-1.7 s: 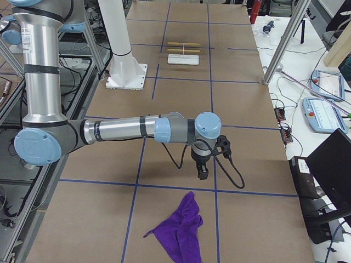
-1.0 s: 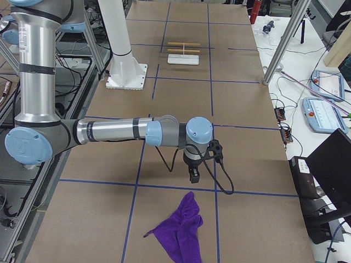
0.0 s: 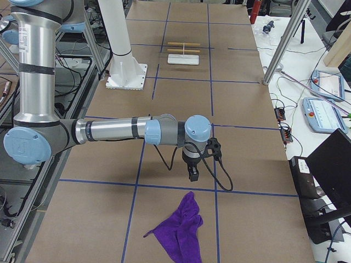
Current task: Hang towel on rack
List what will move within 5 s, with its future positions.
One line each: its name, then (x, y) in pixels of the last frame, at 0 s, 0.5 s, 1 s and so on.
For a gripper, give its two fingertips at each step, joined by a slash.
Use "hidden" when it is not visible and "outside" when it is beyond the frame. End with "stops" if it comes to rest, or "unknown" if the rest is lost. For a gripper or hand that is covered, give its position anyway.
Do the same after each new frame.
purple towel: (181, 231) (181, 231) (181, 231) (181, 231) (181, 231) (181, 231) (181, 231) (187, 218) (197, 197) (206, 177) (202, 140)
robot's left gripper: outside/(201, 3) outside/(201, 2) outside/(201, 2) outside/(200, 2) outside/(200, 1) outside/(200, 1) outside/(200, 1) outside/(200, 1) outside/(200, 1) (203, 4)/(199, 6) (204, 18)/(202, 18)
robot's right gripper: (187, 159)/(191, 177) (188, 154)/(192, 173) (179, 164)/(184, 181) (180, 195)/(185, 211) (181, 211)/(185, 224) (186, 214)/(190, 226) (187, 218)/(190, 226) (188, 223)/(189, 223) (204, 197)/(204, 198) (214, 156)/(214, 156) (208, 116)/(208, 116)

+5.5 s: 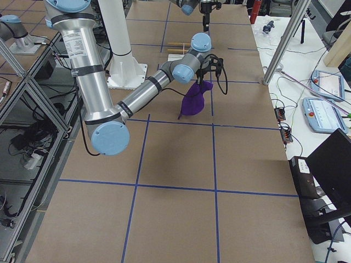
purple towel: (194, 99) (189, 86) (185, 73) (183, 66) (183, 65) (183, 65) (184, 68) (184, 69) (185, 64) (185, 60) (186, 55)
robot's left gripper: (204, 33)/(205, 33) (203, 43)/(208, 42) (202, 53)/(208, 53) (200, 55)/(205, 56) (195, 56)/(199, 57) (192, 58)/(195, 59) (194, 59)/(194, 59) (194, 59)/(195, 59) (189, 50)/(189, 50) (189, 39)/(189, 39) (193, 33)/(193, 33)
robot's right gripper: (200, 81)/(200, 81) (192, 59)/(192, 60) (186, 50)/(186, 51) (185, 49)/(185, 49) (185, 49)/(185, 49) (185, 49)/(185, 49) (186, 50)/(186, 50) (187, 46)/(185, 52) (185, 45)/(181, 59) (187, 52)/(183, 66) (191, 60)/(187, 74)

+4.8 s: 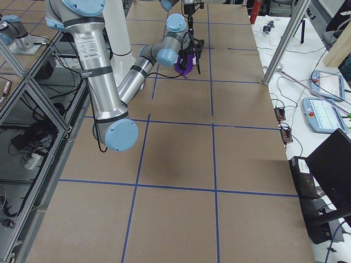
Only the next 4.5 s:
purple towel: (185, 58) (188, 52) (189, 50) (189, 52) stops
robot's left gripper: (190, 36)/(190, 36) (195, 33)/(194, 33) (195, 34)/(195, 34) (199, 29)/(196, 32) (204, 14)/(200, 19) outside/(201, 4) outside/(196, 1) outside/(194, 1) outside/(197, 1) outside/(196, 1)
robot's right gripper: (189, 55)/(185, 69) (192, 62)/(188, 76) (193, 64)/(189, 78) (193, 77)/(191, 91) (199, 109)/(200, 124) (198, 140)/(202, 158) (188, 152)/(193, 170) (185, 155)/(190, 173) (182, 159)/(185, 177) (181, 161)/(184, 180)

